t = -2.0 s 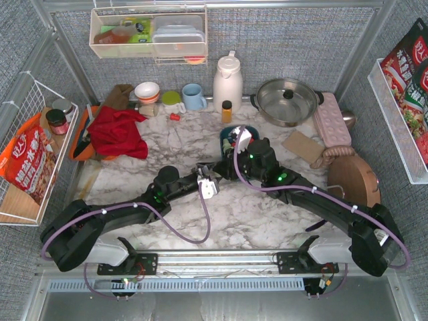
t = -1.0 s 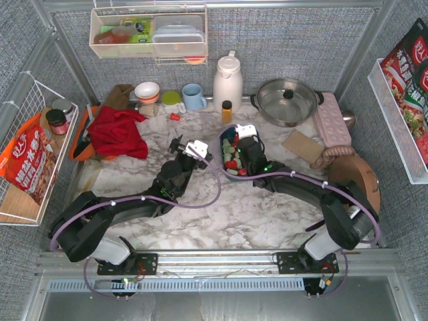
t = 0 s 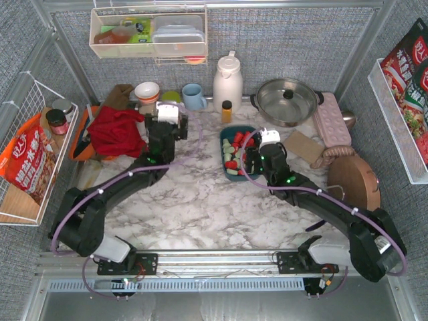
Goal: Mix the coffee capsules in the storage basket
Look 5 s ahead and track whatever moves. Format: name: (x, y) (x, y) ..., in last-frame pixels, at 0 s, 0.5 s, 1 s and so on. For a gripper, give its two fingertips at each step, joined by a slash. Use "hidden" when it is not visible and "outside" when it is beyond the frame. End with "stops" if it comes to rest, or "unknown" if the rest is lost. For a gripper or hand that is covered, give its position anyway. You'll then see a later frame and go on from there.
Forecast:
red coffee capsule: hidden (175, 117) (175, 117) hidden hidden hidden hidden (198, 156) (213, 165) (225, 172) (228, 172)
robot's left gripper: (155, 120)/(180, 120) (135, 109)/(157, 111) (154, 118)/(172, 118) (168, 121)/(186, 122) (162, 115)/(181, 117) (170, 116)/(181, 118) (168, 117)/(178, 118) (190, 148)/(200, 152) (213, 168)/(221, 177) (227, 169)/(234, 179) (229, 169)/(236, 180)
robot's right gripper: (247, 159)/(266, 156) (248, 159)/(266, 158) (248, 160)/(266, 160) (247, 163)/(265, 162) (246, 163)/(264, 162) (246, 163)/(264, 163) (245, 163)/(263, 163) (240, 157)/(258, 156) (228, 170)/(242, 165) (221, 181)/(232, 174) (225, 178)/(232, 174)

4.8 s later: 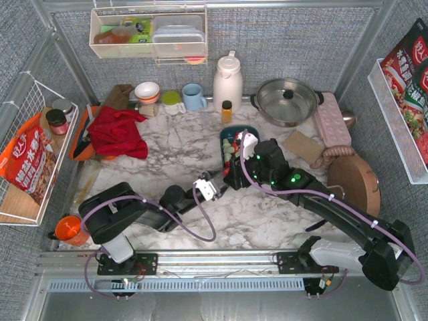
red coffee capsule: (227, 172) (229, 172) (230, 172) (232, 165) hidden hidden hidden (250, 142) stops
robot's left gripper: (229, 169)/(236, 179) (230, 169)/(237, 180) (229, 166)/(238, 180) (224, 164)/(239, 185) (199, 161)/(219, 177) (170, 159)/(195, 166) (159, 163)/(184, 167) (153, 165)/(179, 166) (138, 171)/(163, 167) (125, 181)/(150, 174) (120, 179)/(145, 173)
robot's right gripper: (224, 179)/(233, 173) (228, 177)/(232, 175) (230, 177)/(234, 174) (234, 172)/(239, 169) (235, 153)/(240, 151) (229, 139)/(236, 138) (228, 134)/(249, 131) (257, 142)/(281, 140) (278, 157)/(300, 156) (288, 162)/(311, 165) (277, 164)/(299, 163)

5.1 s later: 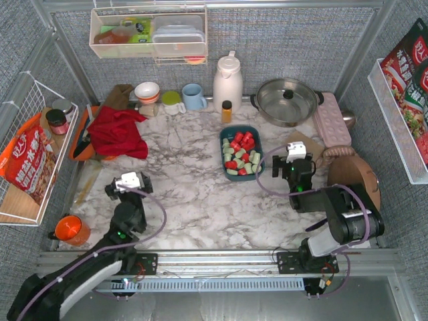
robot's left gripper: (116, 178)/(141, 172) (109, 177)/(131, 170) (114, 161)/(136, 154) (99, 173)/(119, 162) (104, 165)/(125, 157) stops

